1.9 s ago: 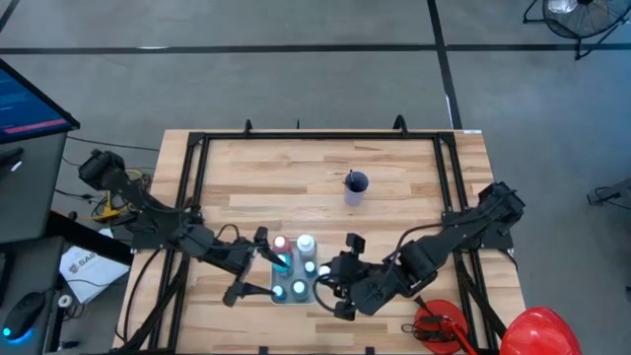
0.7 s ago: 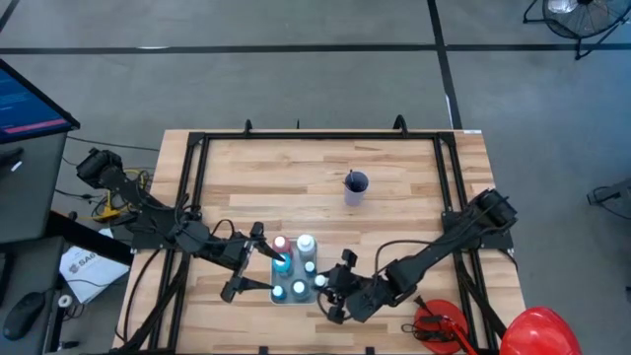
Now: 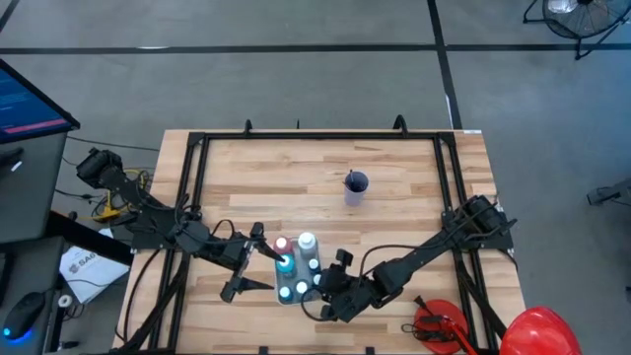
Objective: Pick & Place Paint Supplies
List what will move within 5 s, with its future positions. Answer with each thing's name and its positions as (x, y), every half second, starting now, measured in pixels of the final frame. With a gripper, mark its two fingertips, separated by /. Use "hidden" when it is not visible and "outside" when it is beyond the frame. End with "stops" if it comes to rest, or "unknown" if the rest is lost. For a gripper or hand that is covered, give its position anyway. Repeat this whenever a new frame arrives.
robot's right gripper: (313, 285)/(316, 275) (314, 282)/(317, 272) (315, 283)/(319, 271) (314, 286)/(320, 268) (313, 284)/(320, 266) (314, 280)/(320, 261) (322, 282)/(325, 261) (329, 282)/(334, 260) (319, 306)/(322, 284) (308, 296)/(308, 274) (315, 294)/(313, 271)

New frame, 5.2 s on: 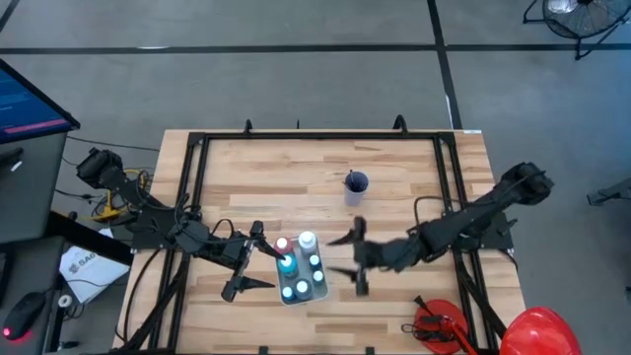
gray paint tray: (301, 271) (301, 271) (301, 271) (301, 271) (301, 271) (301, 271) (301, 271) (301, 272) (303, 274) (302, 276) (296, 286)
small green paint bottle: (317, 278) (317, 278) (317, 278) (317, 278) (317, 278) (317, 278) (317, 278) (318, 279) (319, 283) (318, 286) (311, 297)
robot's left gripper: (286, 261)/(276, 286) (286, 261)/(276, 286) (282, 258)/(277, 282) (265, 266)/(263, 288) (254, 269)/(252, 288) (261, 271)/(261, 289) (271, 275)/(272, 294) (278, 264)/(281, 283) (280, 268)/(282, 288) (280, 272)/(281, 292) (276, 280)/(276, 300)
robot's right gripper: (326, 270)/(326, 248) (339, 271)/(339, 252) (338, 275)/(338, 257) (335, 270)/(336, 252) (334, 270)/(334, 252) (327, 272)/(327, 255) (327, 276)/(326, 259) (326, 276)/(324, 259) (327, 285)/(324, 268) (327, 294)/(324, 276) (321, 304)/(318, 287)

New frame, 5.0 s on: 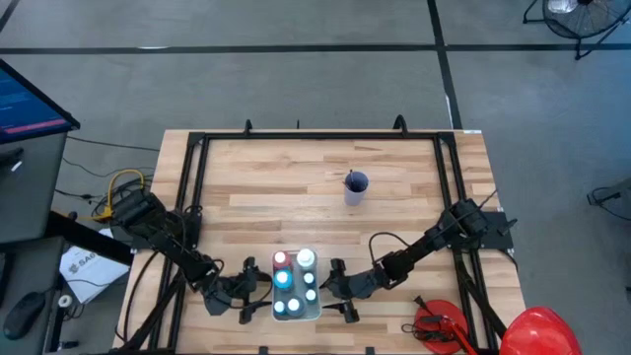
gray paint tray: (296, 286) (296, 292) (296, 300) stops
small green paint bottle: (311, 297) (311, 302) (311, 311) stops
robot's left gripper: (276, 280)/(276, 300) (276, 287)/(275, 307) (276, 293)/(274, 314) (274, 295)/(272, 313) (268, 300)/(266, 316) (257, 289)/(256, 303) (252, 271)/(250, 284) (255, 260)/(255, 273) (264, 253)/(265, 267) (274, 240)/(275, 252) (278, 224)/(281, 236)
robot's right gripper: (321, 304)/(318, 287) (321, 309)/(317, 291) (322, 317)/(317, 299) (322, 316)/(318, 298) (324, 315)/(320, 297) (331, 302)/(330, 284) (336, 297)/(334, 278) (334, 303)/(332, 283) (337, 297)/(336, 278) (342, 288)/(342, 269) (360, 263)/(363, 245)

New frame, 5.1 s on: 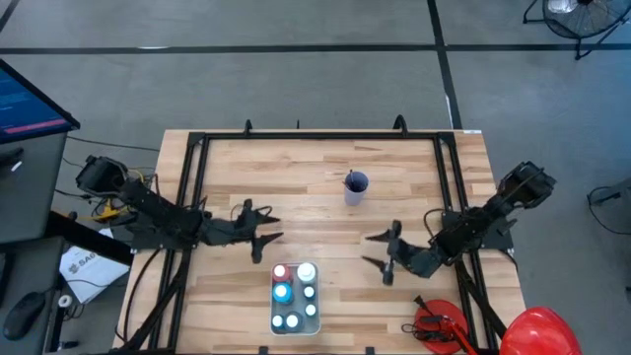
robot's left gripper: (280, 221)/(283, 233) (287, 192)/(290, 203) (304, 175)/(306, 186) (321, 174)/(321, 185) (323, 176)/(323, 188) (327, 171)/(326, 183) (328, 169)/(328, 181) (331, 173)/(331, 190) (341, 180)/(342, 197) stops
robot's right gripper: (361, 257)/(365, 240) (367, 227)/(374, 212) (367, 207)/(376, 193) (367, 202)/(374, 188) (371, 198)/(377, 184) (372, 192)/(378, 178) (372, 192)/(379, 179) (369, 193)/(376, 179) (356, 200)/(362, 187) (358, 196)/(365, 183) (363, 203)/(366, 190)

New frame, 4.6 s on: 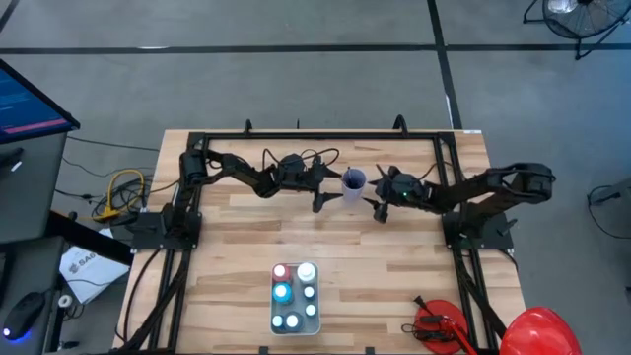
robot's right gripper: (362, 197)/(367, 183) (363, 198)/(366, 185) (367, 191)/(367, 178) (359, 191)/(360, 177) (357, 192)/(358, 178) (357, 192)/(358, 179) stops

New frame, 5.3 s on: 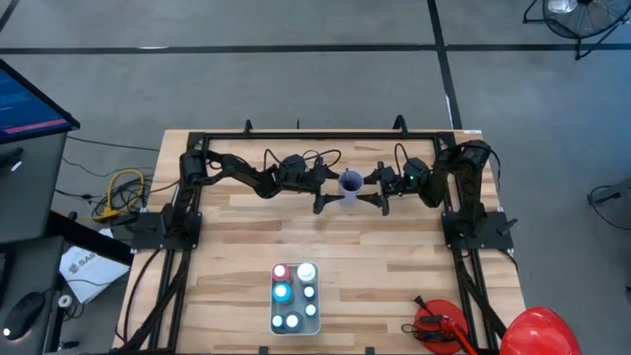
lavender cup with paintbrushes: (350, 187) (349, 188) (348, 188) (349, 188) (349, 189) (347, 191) (344, 195) (338, 202) (334, 209) (329, 221) (324, 231)
robot's left gripper: (343, 180)/(344, 198) (341, 183)/(342, 200) (340, 183)/(341, 200) (340, 181)/(341, 198) (341, 181)/(341, 198) (342, 188)/(342, 205) (336, 185)/(337, 202) (328, 191)/(329, 208) (314, 196)/(316, 212) (300, 199)/(300, 216) (298, 208)/(299, 226)
robot's right gripper: (355, 196)/(355, 183) (355, 196)/(355, 183) (355, 198)/(354, 182) (355, 197)/(355, 179) (348, 201)/(348, 181) (344, 204)/(343, 185) (342, 206)/(340, 187) (335, 214)/(332, 195) (333, 221)/(329, 201) (327, 234)/(322, 214) (324, 243)/(318, 222)

